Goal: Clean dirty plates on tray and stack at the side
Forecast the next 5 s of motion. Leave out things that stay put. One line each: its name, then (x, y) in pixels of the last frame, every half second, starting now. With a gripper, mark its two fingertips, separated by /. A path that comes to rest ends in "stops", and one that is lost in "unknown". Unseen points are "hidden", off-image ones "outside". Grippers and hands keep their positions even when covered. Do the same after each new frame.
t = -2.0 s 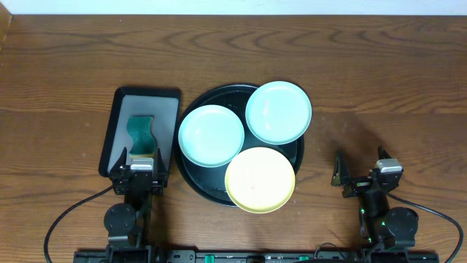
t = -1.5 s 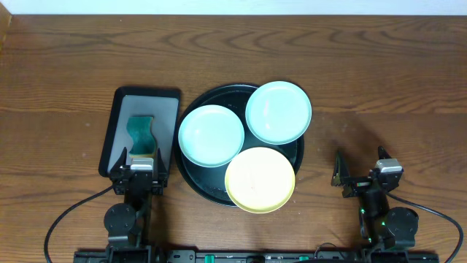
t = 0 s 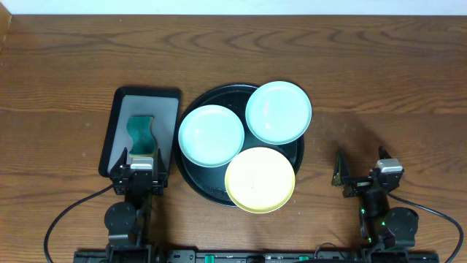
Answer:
robot's left gripper: (128, 149)/(158, 150) (109, 140)/(143, 137) (97, 102)/(136, 103) (109, 82)/(144, 87) (139, 91)/(168, 94) (111, 99)/(141, 92) (105, 102)/(133, 93) (106, 102)/(134, 93) (109, 108)/(135, 100) (124, 125)/(144, 120) (132, 137)/(147, 133)
robot's right gripper: (339, 150)/(378, 147) (349, 143)/(393, 141) (358, 113)/(406, 109) (332, 82)/(371, 77) (301, 75)/(324, 74) (247, 98)/(260, 97) (237, 128)/(244, 127) (240, 134)/(245, 133) (242, 131)/(242, 131) stops

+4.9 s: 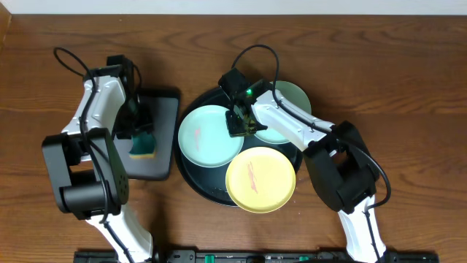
green and yellow sponge: (142, 137) (143, 137) (144, 136) (147, 119) (144, 114) (141, 113) (141, 110) hidden hidden hidden hidden
robot's left gripper: (132, 136)/(147, 132) (140, 138)/(147, 136) (143, 135)/(145, 135) (145, 112)/(147, 111) (136, 111)/(137, 110) (133, 110)/(135, 110) (135, 109)/(137, 108) (126, 96)/(128, 95) (117, 81)/(119, 80) (95, 71)/(97, 70) (86, 70)/(88, 68)

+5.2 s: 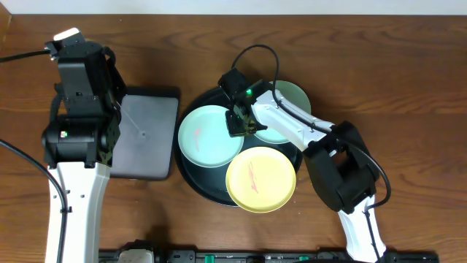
green and yellow sponge: hidden hidden hidden (195, 125) (199, 133) (200, 131) (207, 137) (202, 128) (189, 121) (165, 117) (151, 114)
mint green plate: (211, 136) (211, 136) (211, 136) (211, 136) (211, 135) (211, 135) (211, 137) (211, 137) (213, 135) (217, 131) (220, 127)
robot's left gripper: (86, 70)/(88, 68) (105, 75)/(107, 74) (148, 95)/(150, 94) (196, 126)/(198, 126) (197, 135)/(199, 134) (188, 115)/(190, 114) (214, 139)/(216, 138) (200, 145)/(201, 144) (172, 106)/(174, 105) (148, 112)/(149, 112) (148, 111)/(149, 111)
robot's right gripper: (242, 130)/(242, 130) (242, 130)/(242, 130) (242, 130)/(242, 130) (242, 130)/(242, 130) (242, 130)/(242, 130) (242, 130)/(242, 130) (241, 129)/(241, 129) (242, 129)/(242, 129) (241, 130)/(243, 130) (241, 131)/(241, 131) (254, 100)/(254, 100)

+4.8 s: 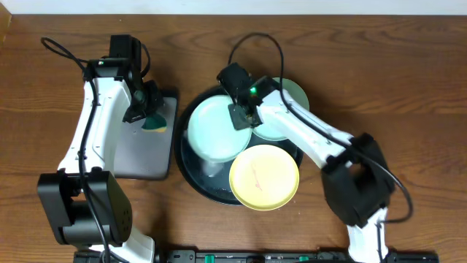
green and yellow sponge: (151, 114) (151, 114) (151, 114) (151, 114) (151, 114) (151, 114) (152, 112) (154, 110) (155, 110) (155, 110) (169, 104)
mint green plate: (220, 129) (221, 124) (222, 120) (229, 109) (319, 88) (353, 114) (346, 123) (341, 129) stops
mint green plate: (277, 109) (277, 109) (277, 109) (277, 109) (277, 109) (277, 109) (277, 109) (277, 109) (275, 109) (248, 109) (229, 122)
robot's left gripper: (148, 111)/(149, 111) (148, 111)/(149, 111) (148, 111)/(149, 111) (148, 111)/(149, 111) (148, 111)/(149, 111) (148, 111)/(149, 111) (148, 111)/(149, 111) (151, 107)/(153, 106) (151, 106)/(153, 105) (151, 106)/(153, 105) (164, 100)/(166, 99)
robot's right gripper: (249, 117)/(249, 117) (246, 90)/(246, 90) (238, 87)/(238, 87) (250, 87)/(250, 87) (370, 81)/(370, 81) (385, 123)/(385, 123) (369, 131)/(377, 134) (311, 92)/(328, 91) (301, 101)/(304, 100) (282, 88)/(282, 88) (253, 116)/(253, 116)

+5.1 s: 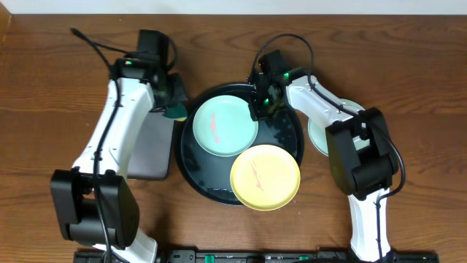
green and yellow sponge: (173, 103) (209, 117) (218, 129) (217, 124) (215, 120) (218, 129) (223, 118) (212, 132) (220, 121) (193, 96) (164, 88)
robot's left gripper: (172, 99)/(173, 98) (211, 119)/(213, 119) (225, 125)/(227, 125) (212, 114)/(214, 114) (213, 115)/(215, 115) (219, 126)/(220, 126) (216, 117)/(218, 117) (212, 130)/(214, 130) (220, 117)/(222, 117) (186, 90)/(188, 89) (139, 76)/(141, 75)
robot's right gripper: (252, 116)/(252, 116) (252, 116)/(252, 116) (252, 116)/(252, 116) (252, 115)/(252, 115) (252, 116)/(252, 116) (251, 116)/(251, 116) (251, 116)/(251, 116) (251, 116)/(251, 116) (251, 116)/(251, 116) (251, 116)/(251, 116) (264, 90)/(264, 90)

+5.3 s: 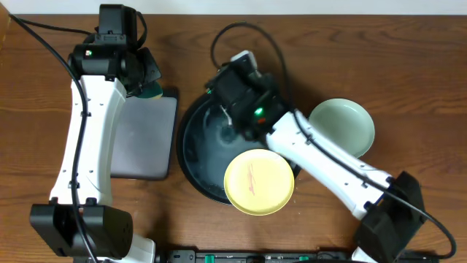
mint green plate: hidden (254, 85) (252, 100) (297, 112) (341, 123) (342, 127) stops
yellow plate: (259, 182) (259, 182) (259, 182) (259, 182) (259, 182) (259, 182) (259, 182) (257, 182) (249, 165) (240, 145) (235, 132)
robot's right gripper: (266, 82)/(266, 82) (272, 75)/(272, 75) (278, 84)/(278, 84) (407, 87)/(407, 87) (386, 131)/(386, 131) (348, 130)/(355, 133) (279, 151)/(291, 147) (281, 163)/(282, 163) (278, 144)/(278, 144) (271, 125)/(271, 125) (259, 122)/(271, 123)

